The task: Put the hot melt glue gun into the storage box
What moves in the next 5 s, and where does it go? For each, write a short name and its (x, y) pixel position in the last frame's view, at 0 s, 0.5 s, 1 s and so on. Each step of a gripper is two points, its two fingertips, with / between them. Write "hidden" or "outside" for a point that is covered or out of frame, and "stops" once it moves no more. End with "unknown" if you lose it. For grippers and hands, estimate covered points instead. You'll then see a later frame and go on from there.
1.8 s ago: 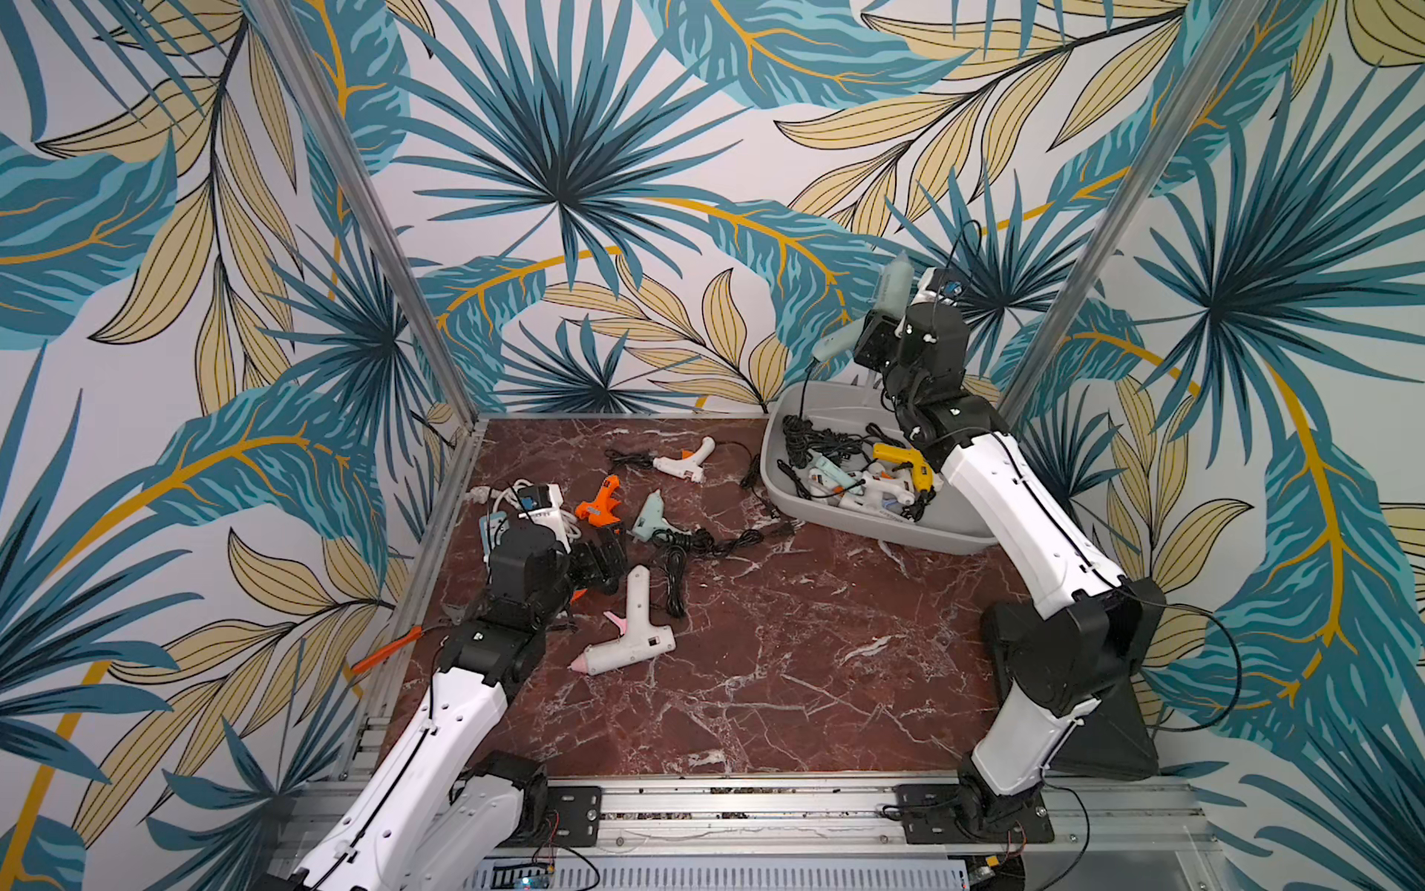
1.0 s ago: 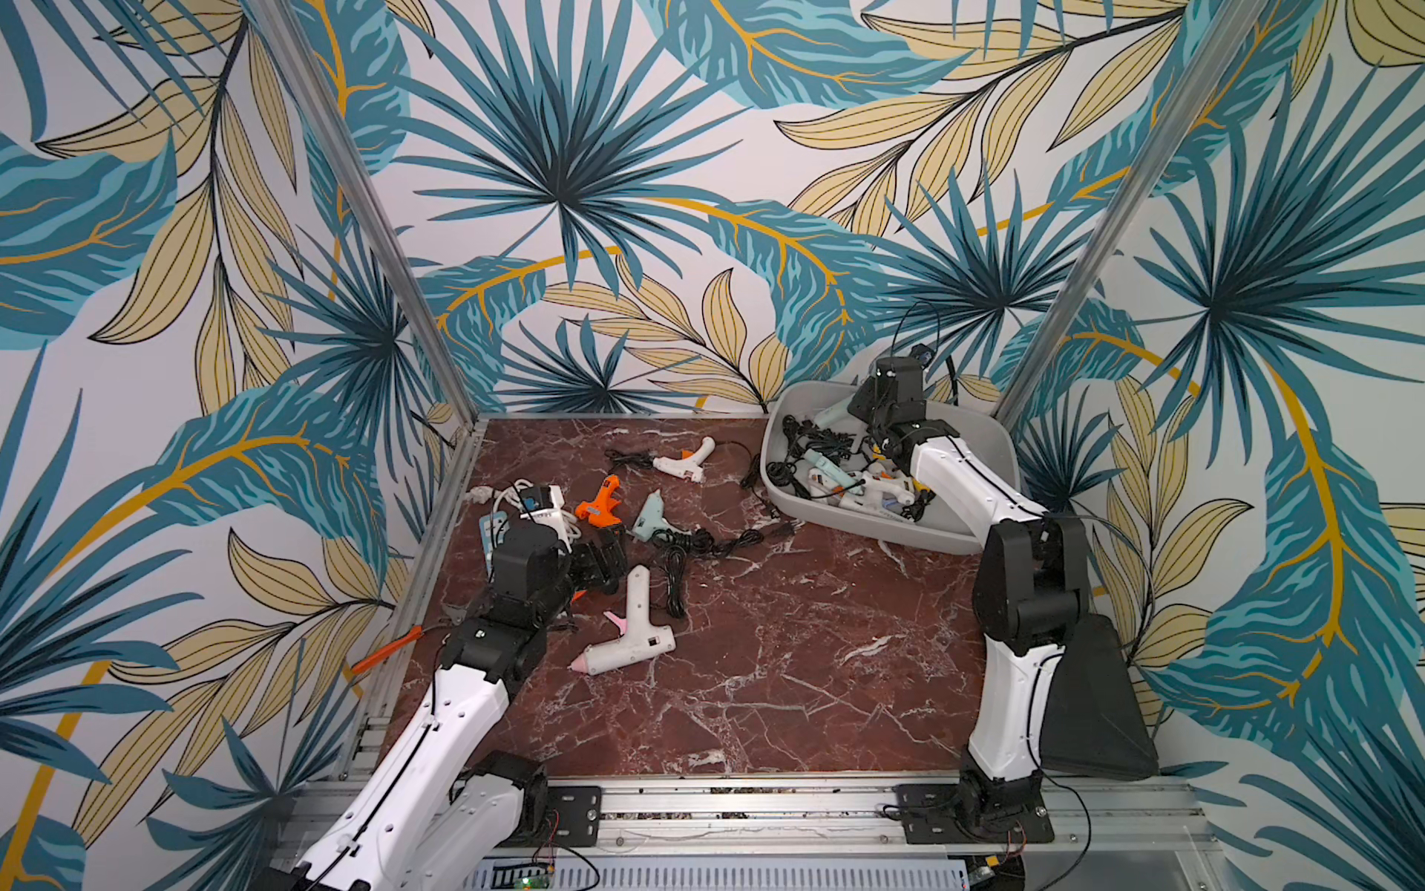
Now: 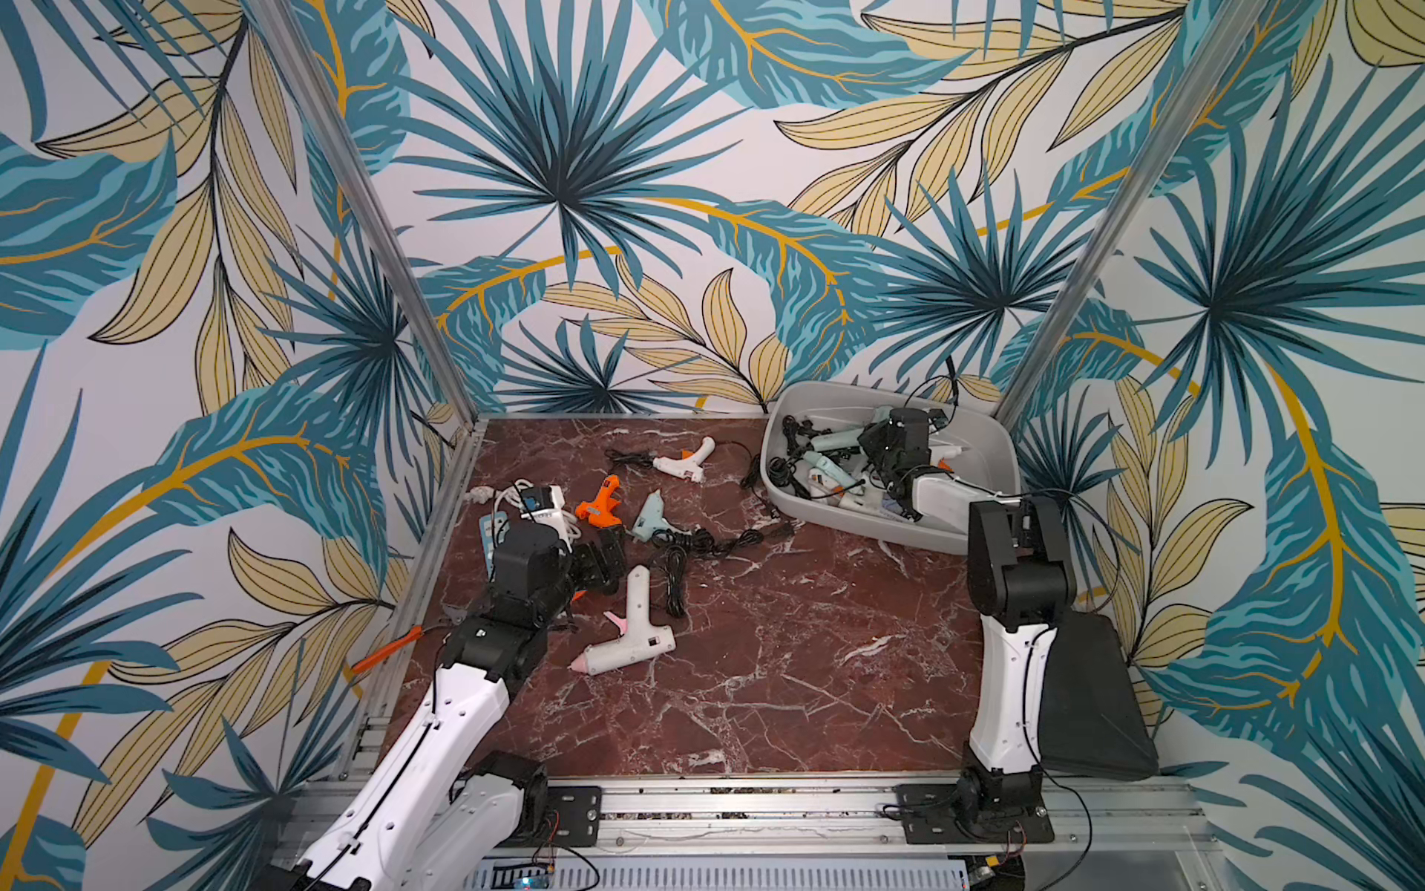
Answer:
black glue gun with orange trigger: (566, 581) (566, 581) (566, 581) (566, 581) (566, 581) (566, 581) (566, 581) (566, 581) (566, 581) (573, 575) (595, 544)
robot's left gripper: (566, 541)/(621, 529) (569, 542)/(624, 531) (572, 543)/(626, 531) (576, 549)/(629, 536) (594, 586)/(639, 576) (621, 598)/(661, 593) (589, 579)/(630, 569) (580, 580)/(612, 546) (592, 592)/(612, 555) (601, 591)/(612, 566) (608, 574)/(618, 555)
robot's right gripper: (869, 427)/(880, 444) (872, 432)/(891, 456) (883, 428)/(905, 448) (817, 439)/(840, 452) (798, 481)/(827, 493) (814, 471)/(846, 485) (817, 473)/(850, 485) (811, 480)/(846, 489) (800, 486)/(833, 495) stops

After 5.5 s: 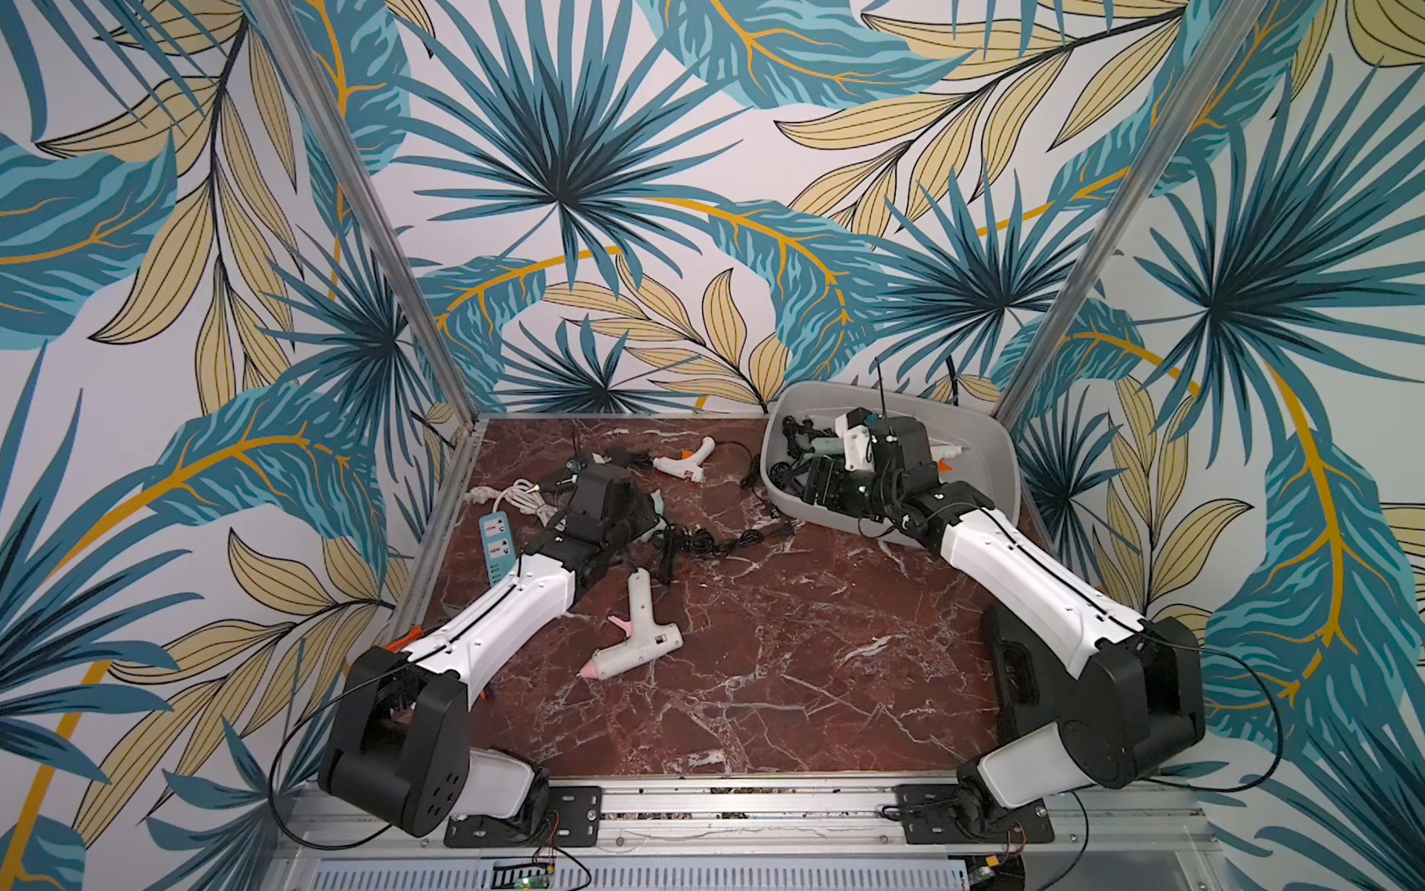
black glue gun with orange trigger: (617, 512) (685, 468) (727, 450) (739, 450) (767, 429) (852, 359) (916, 331) (908, 405) (940, 448) (953, 452) (953, 468)
robot's left gripper: (634, 511)/(651, 500) (697, 491)/(714, 499) (731, 507)/(742, 522) (738, 504)/(748, 521) (729, 479)/(759, 518) (676, 453)/(724, 488) (657, 482)/(708, 503) (656, 488)/(707, 508) (655, 497)/(705, 514) (653, 498)/(704, 515) (643, 499)/(696, 513)
robot's right gripper: (786, 478)/(816, 488) (776, 444)/(801, 455) (755, 438)/(777, 448) (739, 459)/(752, 467) (750, 454)/(760, 458) (849, 358)/(863, 366) (902, 332)/(916, 344) (896, 406)/(909, 418) (930, 446)/(942, 458) (943, 450)/(953, 462) (940, 454)/(953, 475)

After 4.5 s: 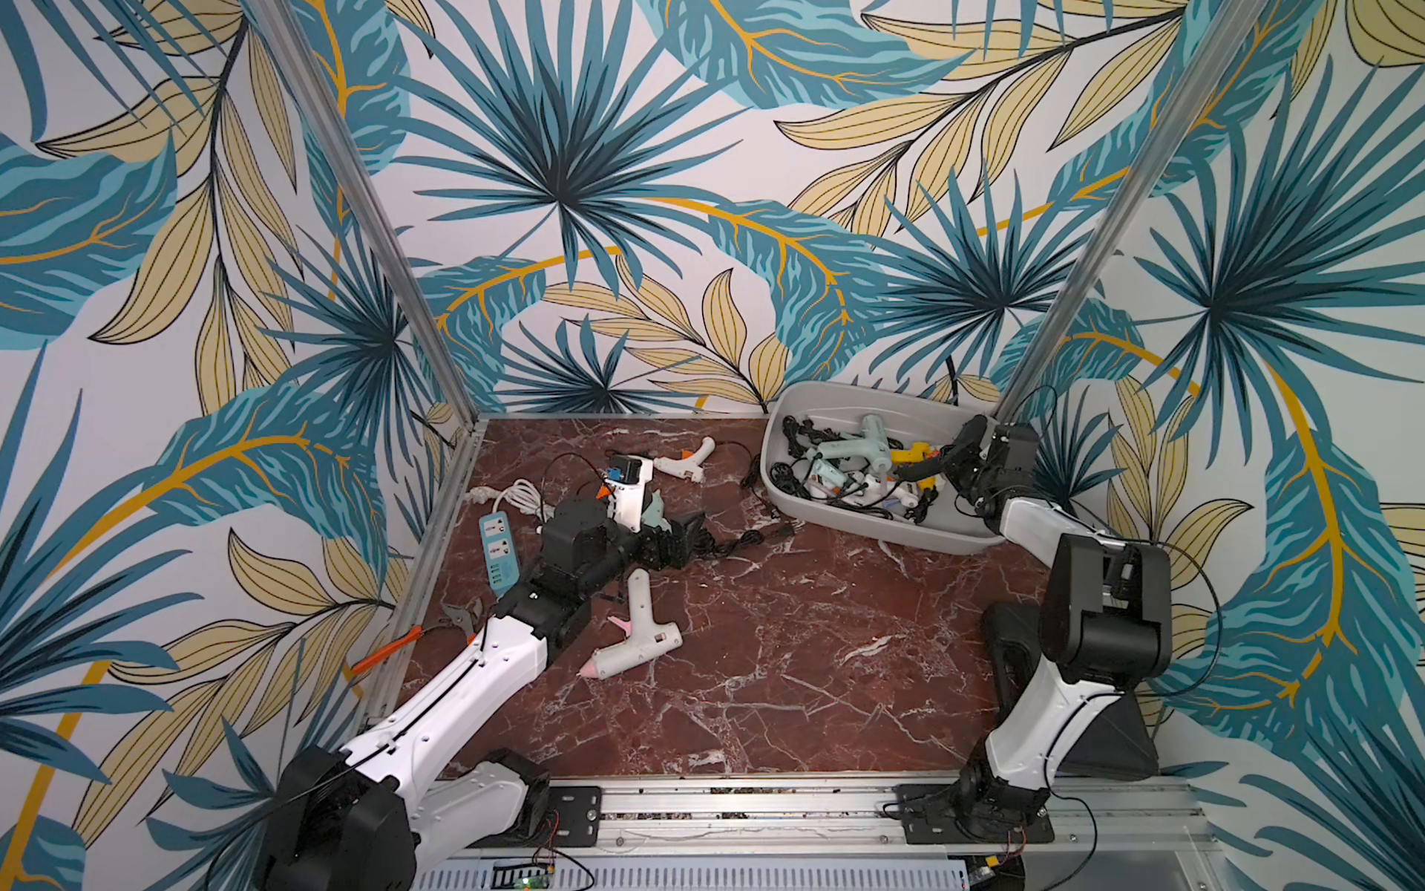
black glue gun with orange trigger: (953, 452) (953, 468) (955, 481) (955, 490) stops
large white glue gun with pink tip: (635, 637) (635, 637) (635, 637) (635, 637) (635, 637) (635, 637) (635, 637) (633, 635) (644, 614) (668, 572) (678, 529)
robot's left gripper: (653, 498)/(704, 515) (643, 499)/(696, 513) (633, 509)/(687, 520) (630, 519)/(683, 527) (605, 544)/(657, 537) (614, 596)/(660, 590) (620, 601)/(657, 598) (632, 602)/(652, 600) (643, 572)/(662, 567) (659, 532)/(673, 523) (666, 489)/(679, 482)
robot's right gripper: (943, 450)/(953, 462) (940, 455)/(953, 475) (944, 469)/(963, 496) (959, 467)/(980, 490) (880, 468)/(905, 484) (836, 482)/(867, 495) (839, 485)/(869, 499) (835, 485)/(865, 500) (798, 502)/(822, 514) (730, 541)/(756, 543) (713, 515)/(735, 531)

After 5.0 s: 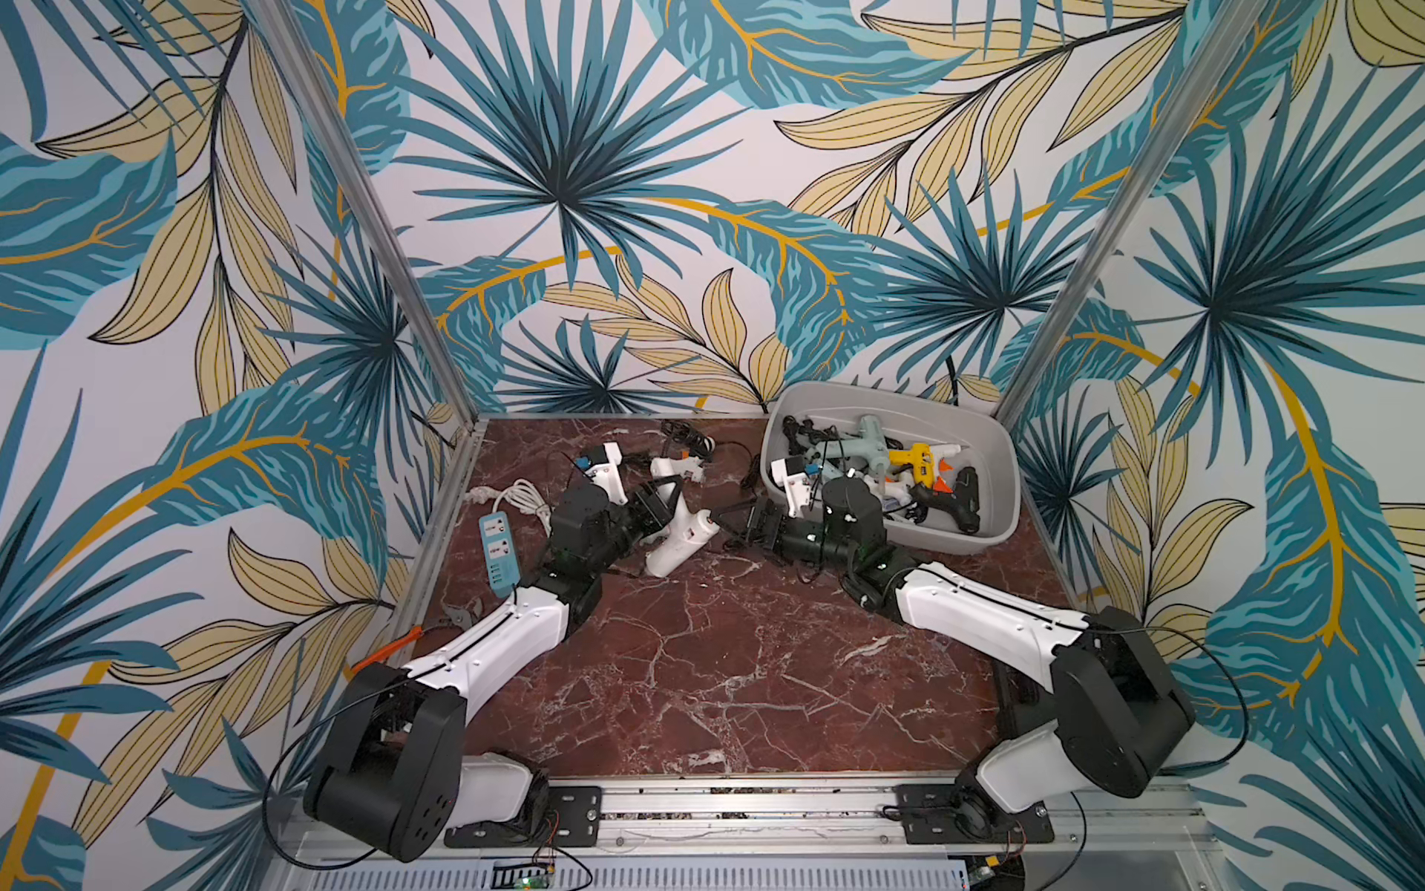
large white glue gun with pink tip: (679, 526) (692, 509) (706, 492) (709, 491) (709, 490) (708, 490) (752, 472) (848, 438) (913, 437) (945, 443) (953, 447)
robot's left gripper: (666, 486)/(679, 479) (677, 463)/(691, 466) (701, 451)/(713, 461) (709, 451)/(720, 465) (710, 450)/(721, 464) (710, 448)/(720, 463) (689, 444)/(719, 486) (637, 458)/(683, 485) (618, 483)/(669, 502) (618, 495)/(668, 512) (617, 503)/(667, 518)
robot's right gripper: (712, 514)/(733, 531) (717, 496)/(731, 525) (714, 493)/(722, 521) (710, 498)/(713, 520) (706, 497)/(707, 520) (704, 497)/(704, 519) (737, 492)/(755, 506) (846, 461)/(877, 463) (931, 442)/(962, 443) (955, 458)/(985, 458) (958, 474)/(986, 477)

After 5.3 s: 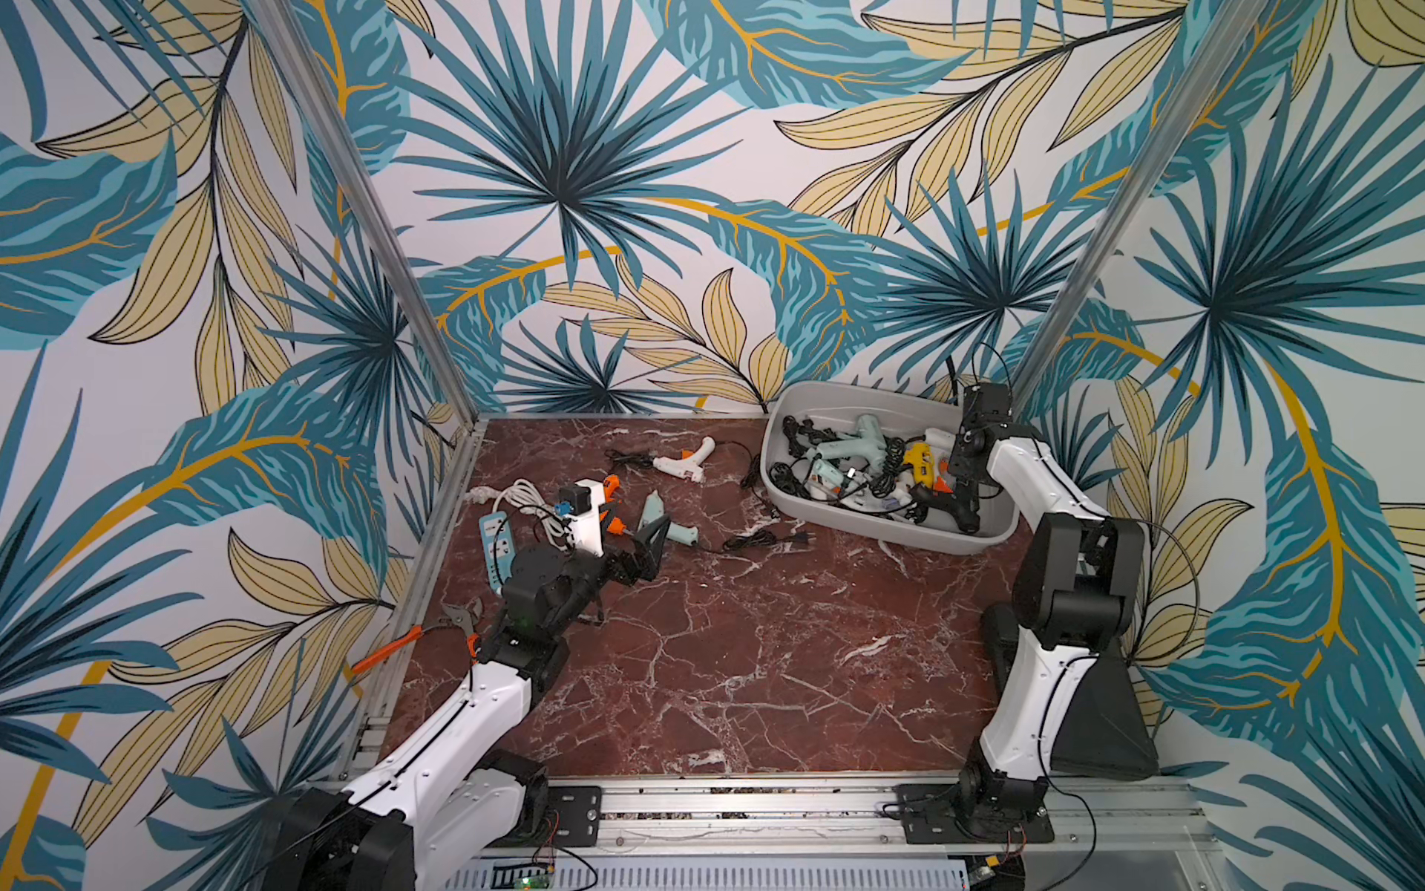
robot's left gripper: (617, 504)/(667, 519) (615, 506)/(665, 519) (613, 507)/(664, 519) (611, 510)/(662, 521) (595, 525)/(649, 527) (590, 532)/(643, 526) (621, 505)/(666, 499) (635, 512)/(673, 509) (642, 511)/(673, 513) stops
robot's right gripper: (972, 467)/(999, 473) (966, 452)/(991, 460) (954, 468)/(979, 474) (953, 477)/(978, 482) (944, 481)/(977, 491) (927, 498)/(963, 512) (921, 493)/(964, 514) (916, 495)/(960, 518) (914, 495)/(959, 519) (910, 495)/(956, 520) (876, 491)/(916, 514)

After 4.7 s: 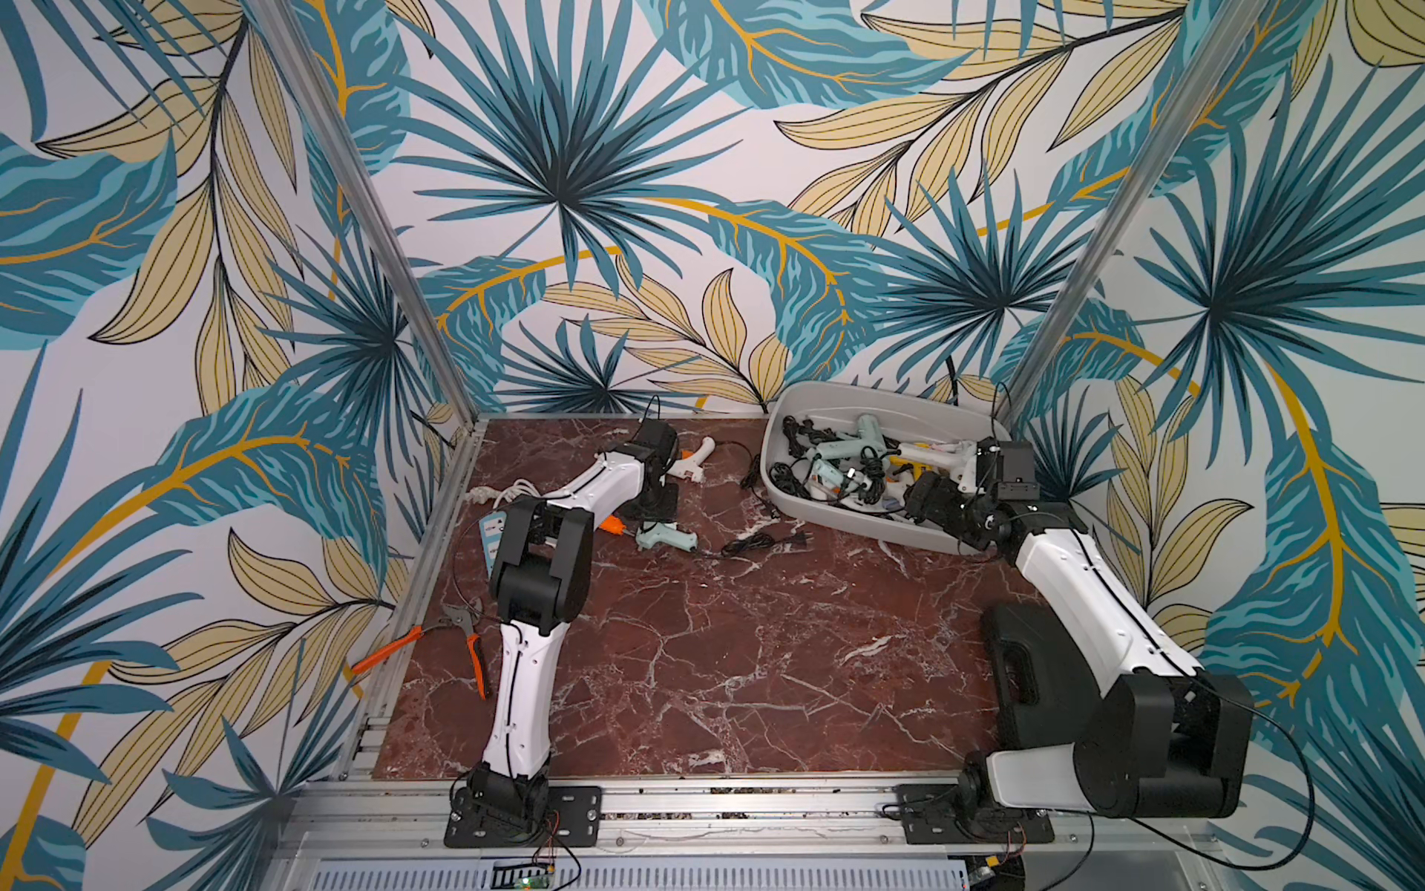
small mint-green glue gun: (661, 530) (660, 524) (662, 508) (676, 489) (683, 487) (680, 486) (683, 482) (684, 481) (689, 473) (744, 381) (842, 325)
robot's left gripper: (646, 516)/(666, 517) (642, 510)/(663, 511) (639, 487)/(661, 488) (659, 457)/(676, 465) (671, 454)/(685, 466) (667, 450)/(681, 462) (675, 448)/(687, 462) (676, 444)/(687, 458) (659, 432)/(689, 467) (600, 447)/(651, 473) (577, 481)/(632, 496)
robot's right gripper: (906, 494)/(951, 519) (849, 488)/(884, 510) (762, 475)/(781, 499) (710, 482)/(720, 507) (692, 490)/(698, 511) (688, 500)/(692, 518) (684, 501)/(687, 517) (681, 505)/(684, 517) (685, 502)/(691, 513) (735, 412)/(749, 418) (828, 362)/(847, 370)

